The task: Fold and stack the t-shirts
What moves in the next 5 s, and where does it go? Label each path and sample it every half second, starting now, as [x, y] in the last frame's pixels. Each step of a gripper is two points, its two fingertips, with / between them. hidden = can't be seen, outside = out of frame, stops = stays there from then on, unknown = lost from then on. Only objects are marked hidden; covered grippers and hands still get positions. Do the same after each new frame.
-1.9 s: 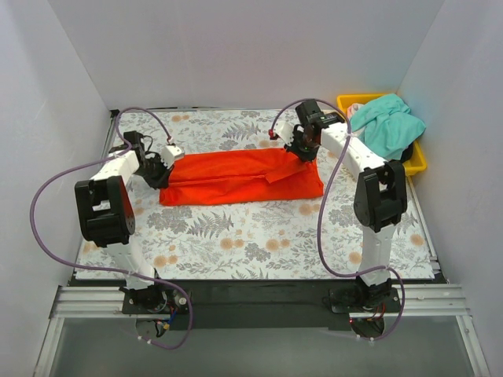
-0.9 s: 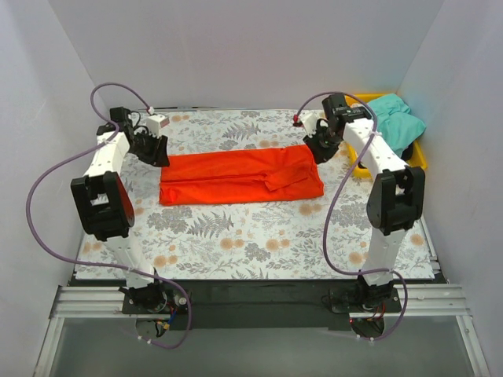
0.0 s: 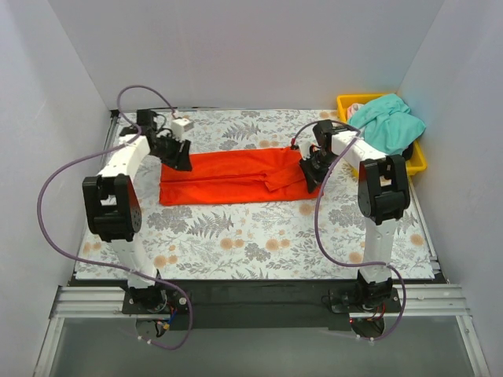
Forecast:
red t-shirt: [241, 177] [241, 177] [241, 177] [241, 177] [241, 177] [241, 177] [241, 177] [241, 177] [246, 174] [246, 174] [249, 187]
robot's left gripper: [187, 166]/[194, 170] [252, 172]/[253, 186] [270, 178]/[268, 191] [276, 182]/[275, 188] [276, 167]/[276, 169] [263, 164]/[265, 168] [226, 136]/[232, 140] [198, 171]/[206, 173] [184, 193]/[191, 200] [186, 193]/[190, 202] [199, 223]/[199, 225]
robot's right gripper: [310, 191]/[310, 191] [312, 192]/[312, 192] [312, 193]/[312, 193] [313, 193]/[313, 193] [314, 193]/[314, 193] [315, 195]/[315, 195] [312, 180]/[312, 180] [287, 162]/[287, 162] [292, 152]/[293, 152] [296, 141]/[298, 140] [319, 164]/[321, 163]

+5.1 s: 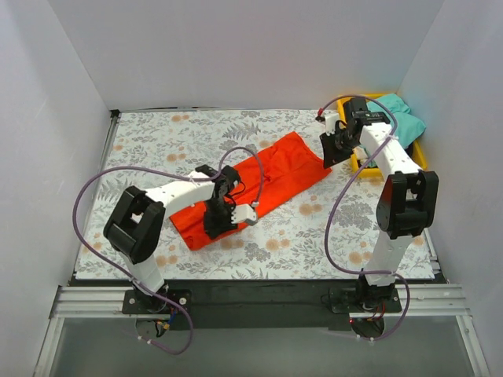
red t-shirt: [250, 191] [248, 193] [245, 194] [230, 183] [239, 185] [243, 186] [243, 184] [244, 174] stops
robot's left gripper: [213, 233]/[213, 238] [228, 160]/[233, 166] [207, 165]/[213, 167] [186, 192]/[192, 193] [204, 216]/[209, 219] [211, 203]/[216, 205] [209, 173]/[215, 174] [206, 182]/[212, 184] [195, 156]/[212, 169] [198, 178]/[212, 194] [198, 190]/[211, 204]
robot's right gripper: [324, 167]/[326, 166] [316, 184]/[316, 184] [309, 177]/[309, 177] [278, 140]/[279, 139] [314, 117]/[316, 116] [294, 140]/[295, 140] [260, 174]/[260, 174] [264, 168]/[264, 168] [262, 152]/[269, 145] [286, 221]/[286, 220] [278, 222]/[279, 221]

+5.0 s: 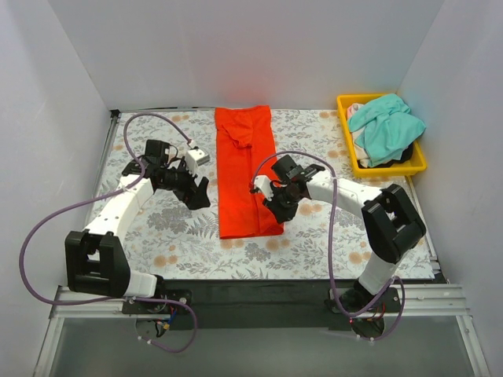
red t-shirt: [248, 173] [248, 173] [248, 173] [248, 173] [248, 173] [249, 172] [249, 163] [249, 160] [249, 155] stops
robot's left gripper: [198, 190]/[211, 204] [202, 212]/[207, 232] [225, 235]/[221, 254] [226, 234]/[223, 250] [228, 234]/[227, 236] [227, 234]/[227, 236] [227, 186]/[227, 188] [226, 165]/[226, 167] [227, 161]/[227, 162] [220, 135]/[226, 145] [216, 151]/[223, 161]
robot's right gripper: [278, 222]/[279, 221] [279, 231]/[281, 220] [285, 243]/[282, 228] [278, 242]/[274, 229] [274, 233]/[274, 233] [275, 236]/[275, 236] [273, 187]/[273, 187] [271, 164]/[271, 164] [268, 159]/[268, 159] [271, 147]/[272, 133] [270, 147]/[271, 141]

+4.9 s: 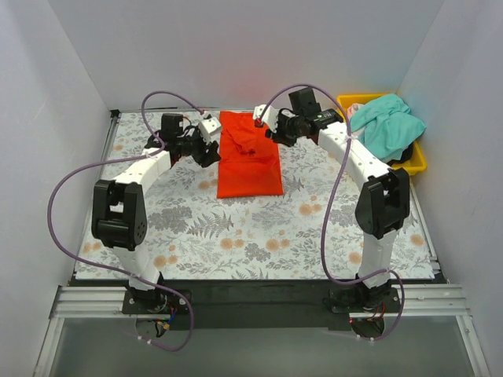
red t-shirt: [249, 155] [249, 155] [249, 179] [248, 187] [248, 187] [248, 187] [248, 187] [245, 188] [244, 173] [249, 193] [250, 199]
robot's left gripper: [215, 148]/[221, 158] [224, 173]/[231, 177] [222, 198]/[229, 200] [214, 200]/[220, 211] [218, 228]/[220, 245] [222, 230]/[223, 243] [222, 233]/[223, 242] [223, 237]/[223, 238] [225, 202]/[226, 203] [218, 212]/[219, 214] [218, 194]/[218, 195]
robot's right gripper: [274, 141]/[275, 136] [268, 176]/[269, 173] [272, 197]/[274, 195] [281, 204]/[283, 199] [279, 217]/[277, 209] [284, 231]/[282, 223] [287, 234]/[284, 226] [284, 227]/[284, 227] [278, 194]/[278, 194] [285, 201]/[285, 201] [274, 181]/[274, 181]

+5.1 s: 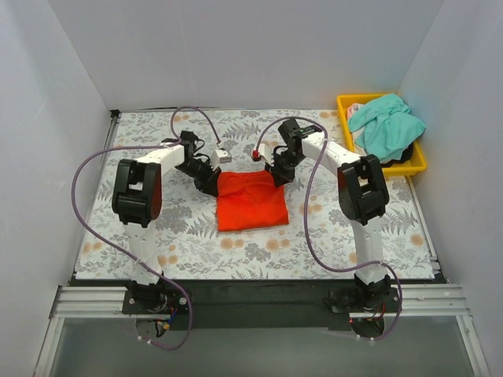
red t-shirt: [251, 200] [251, 220] [250, 226] [250, 226] [250, 226] [249, 229] [250, 228] [250, 228] [249, 229] [248, 227] [251, 223]
robot's left gripper: [218, 195]/[219, 196] [212, 201]/[217, 212] [236, 193]/[238, 208] [245, 205]/[245, 215] [246, 212]/[246, 214] [247, 210]/[247, 211] [250, 199]/[250, 200] [249, 198]/[249, 200] [249, 198]/[249, 200] [251, 193]/[251, 195] [250, 194]/[251, 201]
robot's right gripper: [276, 186]/[276, 186] [278, 217]/[279, 210] [267, 184]/[267, 183] [252, 200]/[252, 200] [251, 206]/[252, 206] [252, 211]/[252, 211] [252, 213]/[253, 213] [255, 211]/[255, 211] [261, 204]/[261, 204] [259, 214]/[259, 214] [266, 204]/[267, 203]

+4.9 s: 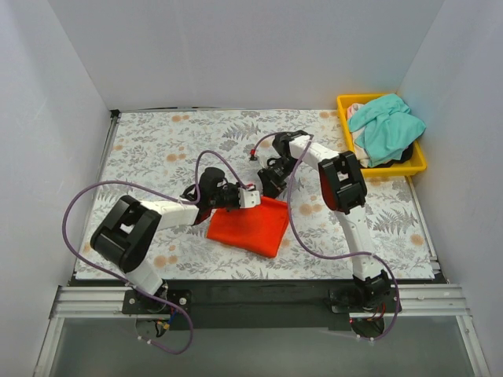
red t-shirt: [250, 225] [255, 218] [255, 218] [255, 218] [255, 218] [256, 218] [259, 217] [265, 207] [265, 200] stops
robot's left gripper: [251, 195]/[251, 198] [253, 180]/[255, 196] [239, 168]/[246, 183] [234, 182]/[242, 191] [234, 184]/[242, 192] [234, 186]/[240, 191] [237, 187]/[238, 187] [239, 185]/[240, 185] [233, 170]/[246, 172] [250, 224]/[258, 213] [248, 230]/[258, 219]
robot's right gripper: [264, 206]/[265, 206] [273, 188]/[276, 185] [292, 176]/[298, 171] [287, 198]/[292, 193] [287, 202]/[292, 198] [290, 201]/[290, 201] [297, 201]/[297, 201] [293, 180]/[293, 180] [287, 166]/[298, 154] [262, 219]/[268, 218] [268, 230]/[276, 233]

